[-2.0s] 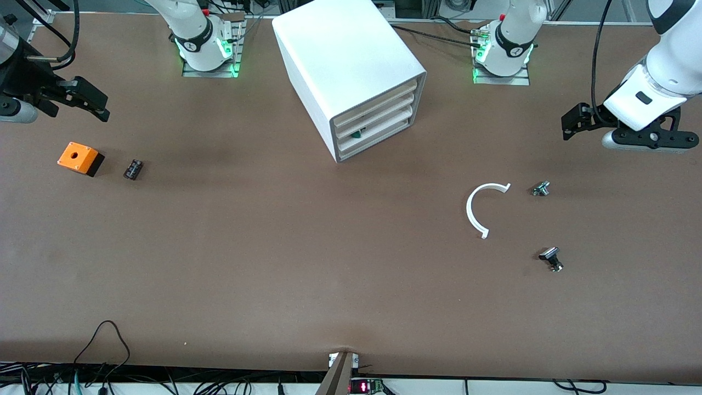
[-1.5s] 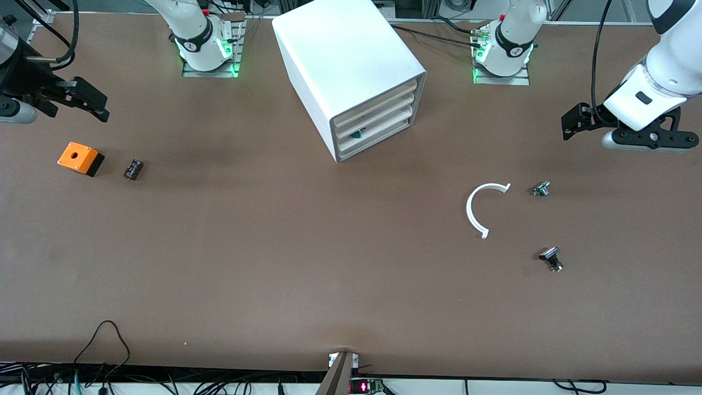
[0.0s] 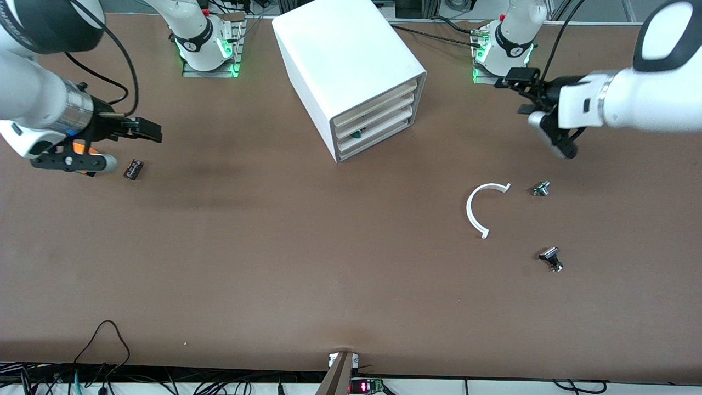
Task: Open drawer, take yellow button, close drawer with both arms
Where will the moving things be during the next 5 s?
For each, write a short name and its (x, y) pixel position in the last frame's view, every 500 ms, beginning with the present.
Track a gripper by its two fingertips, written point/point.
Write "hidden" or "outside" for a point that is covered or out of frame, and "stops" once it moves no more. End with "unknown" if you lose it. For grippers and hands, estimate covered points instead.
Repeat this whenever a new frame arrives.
white cabinet drawer: (360, 72) (360, 72) (360, 72) (360, 72) (360, 72) (360, 72) (360, 72) (376, 97) (390, 117) (394, 125) (395, 127)
yellow-capped push button: hidden hidden hidden hidden hidden hidden hidden (389, 124) (391, 128) (395, 136) (396, 138)
robot's left gripper: (495, 84)/(515, 108) (460, 97)/(471, 118) (433, 106)/(439, 119) (419, 115)/(420, 127) (393, 106)/(394, 118) (379, 92)/(379, 102) (377, 94)/(378, 96) (397, 116)/(397, 118) (414, 140)/(414, 142) (422, 145)/(422, 158) (441, 140)/(447, 159)
robot's right gripper: (119, 137)/(159, 139) (150, 144)/(188, 148) (178, 154)/(215, 156) (197, 154)/(234, 158) (211, 153)/(247, 159) (220, 151)/(256, 157) (219, 151)/(255, 157) (225, 152)/(261, 158) (274, 153)/(310, 160) (323, 157)/(360, 161) (365, 138)/(402, 135)

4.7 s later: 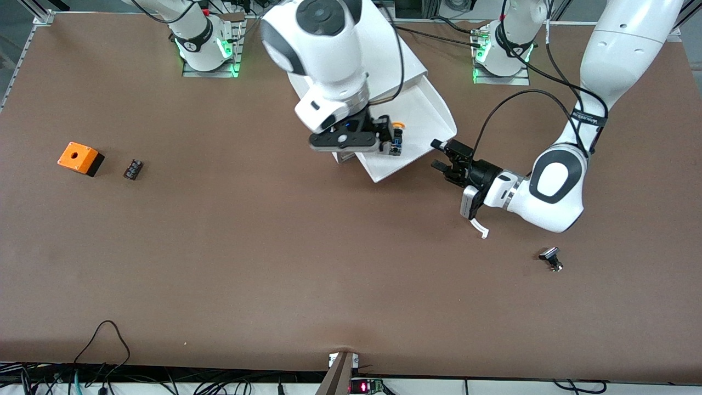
white cabinet drawer: (395, 127) (395, 127) (395, 127) (395, 127) (395, 127) (395, 127) (392, 122) (380, 103) (368, 84) (363, 77) (361, 74)
yellow-capped push button: (396, 138) (396, 138) (396, 138) (396, 138) (387, 138) hidden hidden hidden (197, 217) (194, 217) (189, 217)
robot's left gripper: (430, 143)/(430, 161) (456, 140)/(471, 157) (489, 159)/(520, 169) (499, 184)/(531, 193) (492, 187)/(525, 195) (478, 191)/(512, 187) (423, 185)/(454, 173) (401, 160)/(431, 148) (383, 136)/(413, 126) (372, 120)/(402, 111) (370, 116)/(400, 107)
robot's right gripper: (341, 149)/(379, 150) (379, 136)/(414, 132) (377, 152)/(408, 149) (389, 153)/(401, 152) (387, 152)/(400, 151) (325, 158)/(340, 158) (258, 191)/(272, 191) (223, 213)/(235, 213) (196, 226)/(208, 226) (177, 228)/(189, 227) (162, 229)/(191, 228)

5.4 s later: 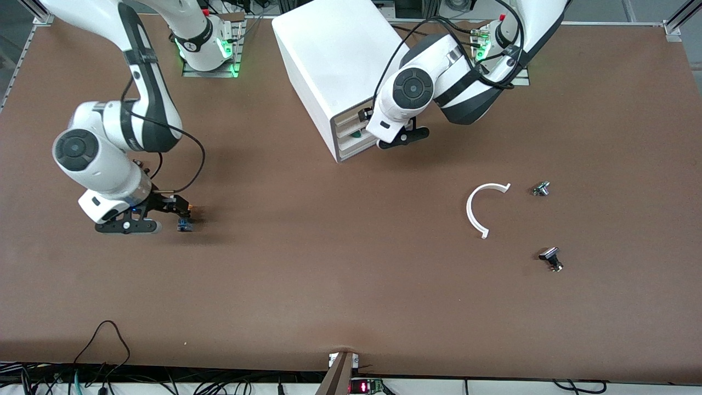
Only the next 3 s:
robot's left gripper: (369, 115)/(399, 107) (395, 135)/(428, 128) (463, 148)/(500, 149) (524, 145)/(566, 153) (559, 151)/(603, 154) (558, 135)/(602, 139) (557, 134)/(601, 138)
robot's right gripper: (145, 214)/(180, 214) (133, 194)/(169, 195) (87, 171)/(129, 172) (67, 140)/(111, 145) (63, 141)/(106, 144) (50, 127)/(96, 132) (50, 119)/(98, 125)

